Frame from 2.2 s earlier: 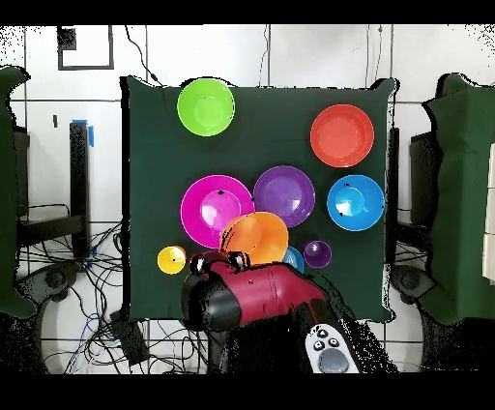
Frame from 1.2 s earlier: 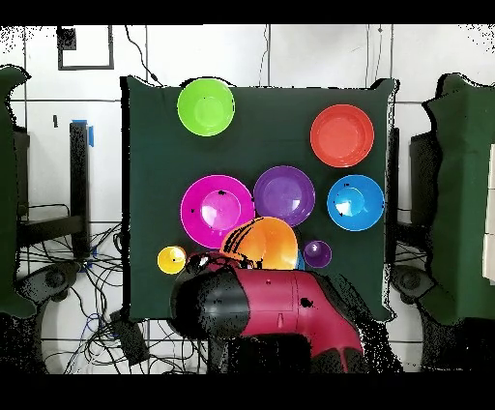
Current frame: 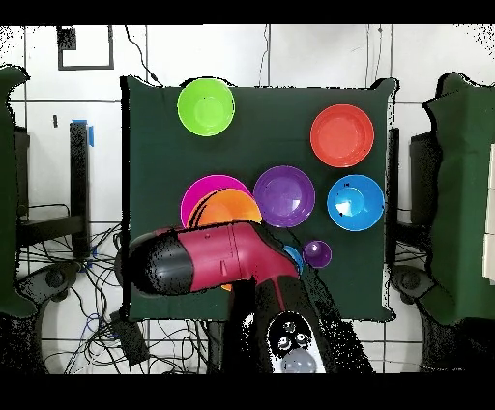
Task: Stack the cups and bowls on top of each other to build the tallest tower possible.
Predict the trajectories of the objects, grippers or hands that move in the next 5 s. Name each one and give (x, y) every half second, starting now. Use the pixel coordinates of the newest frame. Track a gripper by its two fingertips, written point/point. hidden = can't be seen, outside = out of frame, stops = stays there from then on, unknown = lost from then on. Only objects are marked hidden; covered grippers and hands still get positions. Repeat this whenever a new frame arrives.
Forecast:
orange bowl: (227, 225) (224, 212) (231, 203) (235, 203) (233, 203) (231, 204) (230, 205) (219, 207) stops
gripper: (190, 236)/(190, 236) (189, 219)/(189, 219) (195, 205)/(195, 205) (203, 206)/(203, 206) (199, 202)/(199, 202) (198, 209)/(198, 209) (201, 209)/(202, 209) (196, 206)/(212, 206) (196, 207)/(212, 206) (200, 208)/(216, 208) (199, 203)/(216, 203)

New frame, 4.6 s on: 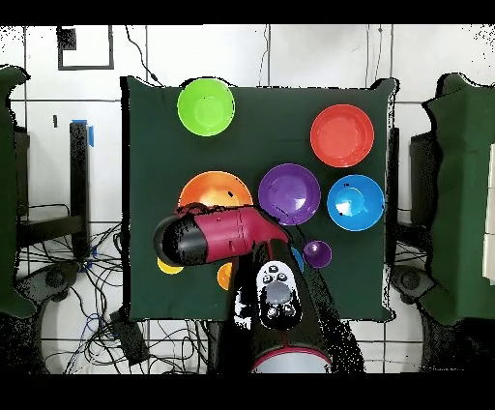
gripper: (201, 208)/(217, 208) (199, 202)/(215, 202) (198, 193)/(215, 193) (199, 198)/(215, 198) (199, 200)/(215, 201) (201, 200)/(216, 201) (200, 200)/(216, 201) (199, 192)/(215, 193) (199, 183)/(216, 185) (202, 174)/(219, 176) (206, 146)/(223, 149)

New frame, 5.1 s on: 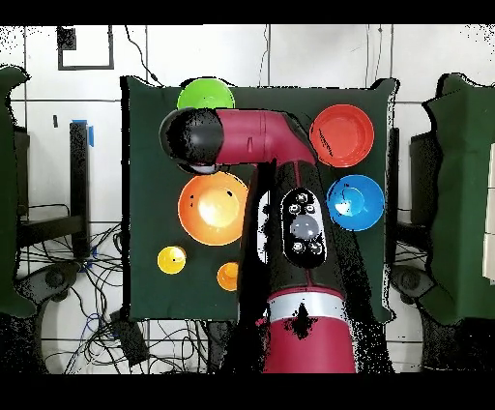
gripper: (207, 144)/(224, 147) (208, 128)/(225, 131) (208, 123)/(225, 126) (217, 124)/(234, 128) (242, 120)/(258, 125) (264, 117)/(280, 122) (266, 117)/(281, 121) (261, 119)/(276, 122) (275, 124)/(290, 127) (284, 128)/(299, 132) (290, 121)/(306, 125)

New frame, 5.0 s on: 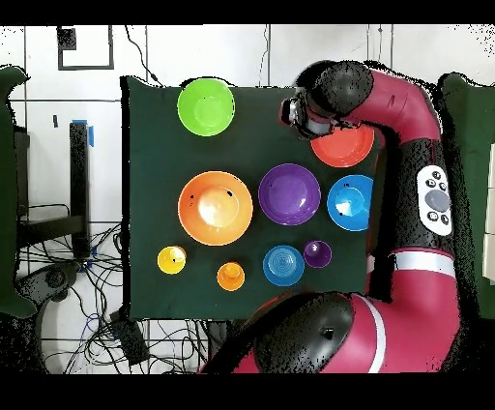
gripper: (289, 122)/(305, 126) (300, 114)/(316, 118) (302, 106)/(318, 110) (298, 108)/(313, 111) (295, 114)/(309, 117) (294, 117)/(308, 120) (295, 118)/(310, 120) (300, 118)/(314, 121) (311, 116)/(325, 119) (318, 116)/(333, 119) (316, 113)/(330, 116)

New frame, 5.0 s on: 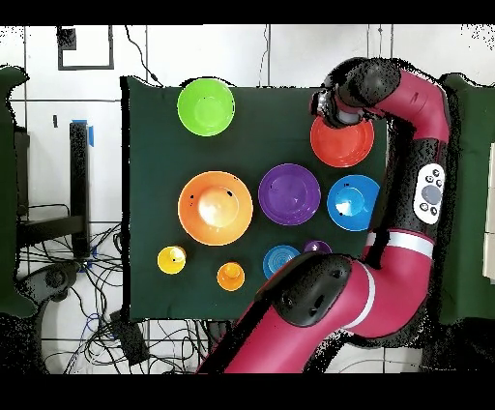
red bowl: (342, 135) (342, 135) (342, 135) (342, 135) (342, 135) (336, 134) (337, 135) (342, 134) (343, 133) (344, 129) (345, 117)
gripper: (315, 113)/(329, 115) (312, 114)/(326, 117) (312, 115)/(326, 118) (310, 118)/(325, 121) (302, 130)/(316, 133) (300, 133)/(313, 135) (305, 130)/(313, 131) (314, 122)/(317, 123) (314, 121)/(317, 121) (315, 118)/(318, 119) (321, 106)/(321, 106)

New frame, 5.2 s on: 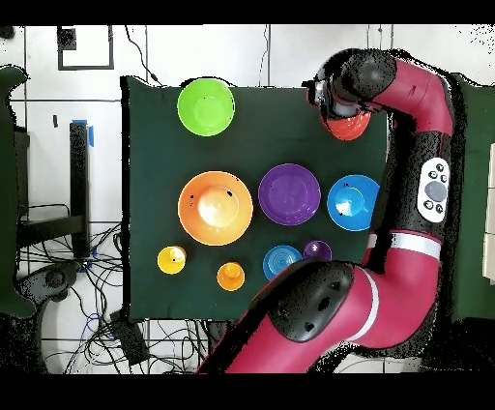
red bowl: (346, 111) (343, 113) (339, 114) (341, 107) (343, 105) (333, 118) (313, 142) (293, 149) (272, 159) (250, 171) (239, 190)
gripper: (323, 101)/(323, 101) (319, 103)/(319, 103) (313, 107)/(313, 107) (317, 93)/(317, 93) (319, 87)/(319, 87) (298, 111)/(298, 111) (277, 137)/(277, 137) (256, 145)/(256, 145) (232, 154)/(232, 154) (212, 164)/(212, 164) (210, 184)/(210, 184)

